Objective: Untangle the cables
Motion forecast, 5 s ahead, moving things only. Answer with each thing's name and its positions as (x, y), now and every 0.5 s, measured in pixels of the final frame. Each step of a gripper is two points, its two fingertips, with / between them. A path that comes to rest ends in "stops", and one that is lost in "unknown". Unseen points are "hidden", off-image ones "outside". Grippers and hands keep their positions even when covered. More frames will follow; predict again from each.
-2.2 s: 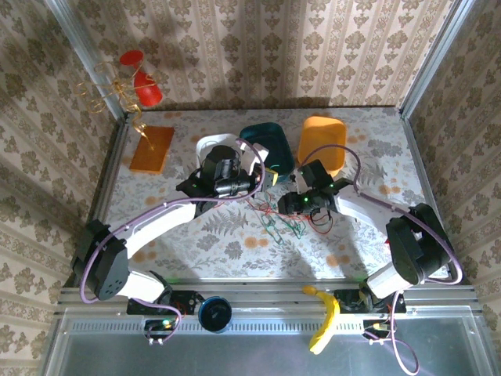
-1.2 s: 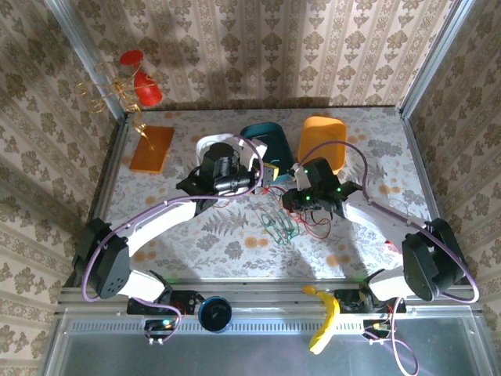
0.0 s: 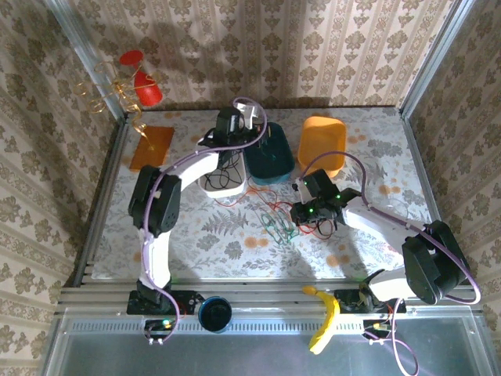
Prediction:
green cable: (265, 152) (263, 145) (262, 141) stops
green cable: (273, 226) (273, 226) (273, 226) (273, 226) (274, 226) (275, 223) (275, 218) (276, 217) (278, 214) stops
red cable: (293, 211) (293, 211) (296, 211) (309, 216) stops
red cable: (307, 221) (307, 220) (309, 218) (314, 213) stops
red cable: (265, 205) (266, 205) (270, 206) (284, 210) stops
robot's left gripper: (269, 129)/(270, 129) (258, 113)/(276, 114) (260, 156)/(277, 162) (267, 204)/(280, 218) (253, 214)/(267, 223) (255, 211)/(266, 218) (263, 214)/(263, 214) (271, 207)/(271, 207) (269, 202)/(269, 202) stops
robot's right gripper: (293, 217)/(294, 216) (295, 214)/(296, 214) (301, 213)/(302, 213) (308, 209)/(320, 210) (313, 201)/(325, 203) (314, 201)/(326, 202) (307, 202)/(320, 201) (285, 219)/(295, 216) (283, 215)/(289, 213) (278, 218)/(285, 215) (278, 216)/(285, 213)

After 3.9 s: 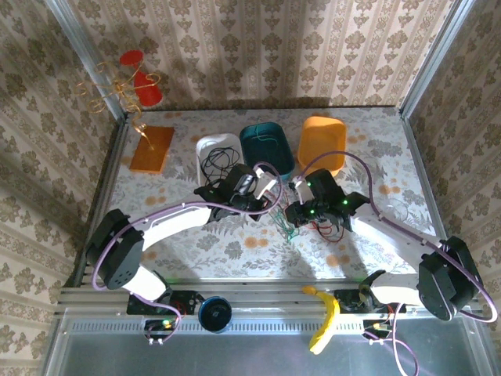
green cable: (278, 214) (278, 212) (278, 211) (279, 210) (279, 208) (281, 199) (282, 194) (286, 199) (287, 201) (287, 201) (287, 196)
robot's left gripper: (270, 204)/(270, 204) (268, 201)/(268, 201) (268, 201)/(268, 201) (268, 201)/(268, 201) (269, 199)/(269, 199) (259, 190)/(260, 190) (258, 181)/(264, 184) (283, 189)/(289, 194) (279, 191)/(286, 196) (277, 185)/(284, 190) (289, 196)/(289, 196)
robot's right gripper: (286, 215)/(287, 215) (279, 217)/(286, 213) (278, 218)/(285, 215) (279, 213)/(286, 209) (278, 220)/(284, 217) (295, 208)/(296, 208) (301, 209)/(301, 209) (292, 211)/(293, 211) stops

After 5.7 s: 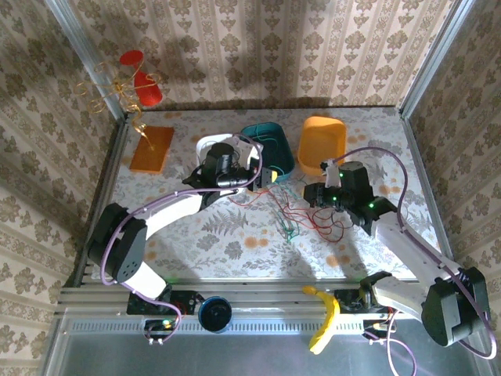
green cable: (285, 182) (272, 151) (268, 145) (267, 149) stops
robot's left gripper: (275, 173)/(275, 173) (259, 143)/(259, 143) (253, 133)/(257, 132) (251, 137)/(270, 141) (262, 207)/(276, 217) (274, 209)/(286, 219) (280, 212)/(286, 218) (283, 218)/(283, 218) (278, 220)/(278, 220) (276, 219)/(277, 219) (264, 200)/(273, 204)
robot's right gripper: (304, 191)/(305, 191) (313, 192)/(323, 195) (317, 198)/(327, 201) (298, 214)/(309, 213) (290, 227)/(301, 224) (298, 227)/(303, 227) (297, 229)/(302, 228) (295, 222)/(303, 220) (287, 233)/(296, 230) (289, 232)/(289, 231) (287, 222)/(287, 222)

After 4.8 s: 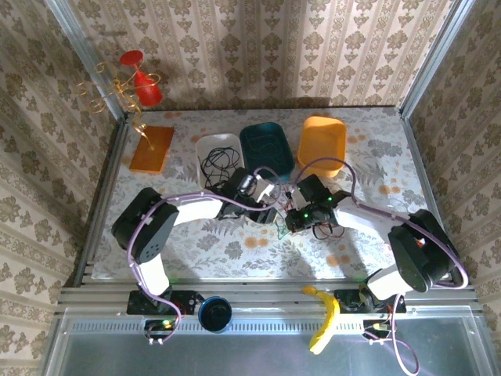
green cable: (282, 227) (279, 221) (281, 208) (282, 196) (287, 190) (291, 189) (292, 194) (294, 199) (297, 201) (299, 203) (304, 206)
robot's left gripper: (267, 211)/(275, 216) (268, 200)/(276, 204) (273, 204)/(273, 204) (268, 184)/(268, 184) (285, 173)/(285, 173) (285, 176)/(285, 177) (284, 177)/(284, 177) (286, 183)/(286, 183) (286, 186)/(286, 186) stops
robot's right gripper: (288, 225)/(288, 225) (286, 221)/(286, 221) (289, 216)/(289, 216) (310, 205)/(311, 205) (302, 206)/(303, 206) (300, 202)/(308, 202) (301, 197)/(309, 196) (310, 183)/(321, 182) (296, 195)/(303, 194) (295, 202)/(300, 201) (302, 203)/(303, 202)

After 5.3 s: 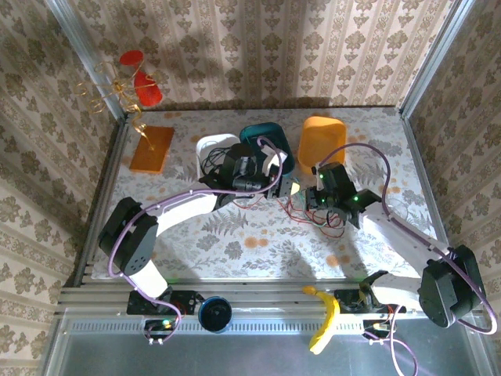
green cable: (310, 210) (310, 197) (296, 180) (281, 163) (270, 150) hidden hidden hidden hidden hidden hidden
red cable: (301, 211) (301, 211) (301, 211) (301, 211) (301, 211) (301, 211) (305, 211) (310, 210) (314, 202) (313, 162) (319, 141)
robot's left gripper: (298, 187)/(298, 187) (285, 186)/(285, 186) (278, 168)/(278, 168) (266, 140)/(266, 140) (255, 134)/(256, 134) (255, 136)/(274, 144) (288, 198)/(298, 214) (300, 211)/(300, 211) (301, 181)/(301, 182) (304, 145)/(304, 145) (309, 140)/(309, 140)
robot's right gripper: (310, 195)/(310, 195) (324, 189)/(325, 189) (309, 194)/(309, 194) (330, 193)/(341, 197) (332, 198)/(342, 202) (326, 203)/(337, 206) (327, 208)/(339, 211) (335, 206)/(346, 212) (339, 206)/(350, 212) (341, 210)/(351, 216) (341, 211)/(352, 218)

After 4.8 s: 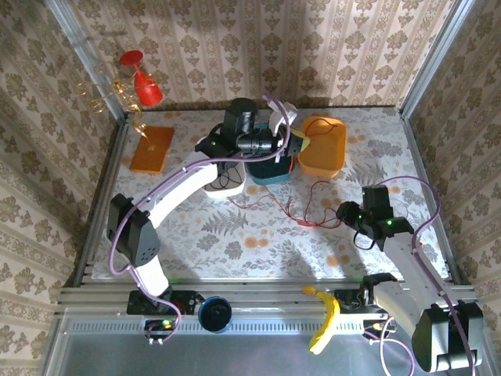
red cable: (313, 138) (322, 126) (321, 115) (320, 138) (320, 144) (321, 149) stops
red cable: (315, 208) (315, 208) (315, 208) (315, 208) (315, 208) (315, 208) (315, 207) (317, 206) (318, 204) (326, 183) (338, 139)
red cable: (287, 211) (287, 211) (287, 211) (287, 211) (287, 211) (287, 211) (287, 212) (289, 213) (292, 214) (298, 223) (298, 223)
robot's left gripper: (308, 141)/(308, 141) (316, 118)/(316, 118) (321, 121)/(321, 121) (316, 146)/(318, 147) (309, 143)/(323, 147) (291, 166)/(305, 172) (270, 184)/(286, 190) (268, 184)/(284, 191) (275, 194)/(290, 203) (278, 200)/(293, 210) (276, 198)/(291, 208)
robot's right gripper: (341, 211)/(352, 217) (341, 212)/(351, 218) (341, 214)/(351, 220) (341, 215)/(351, 221) (340, 214)/(351, 219) (333, 215)/(344, 220) (309, 204)/(319, 206) (310, 199)/(310, 199) (320, 187)/(321, 187) (333, 165)/(333, 165) (341, 119)/(342, 120)

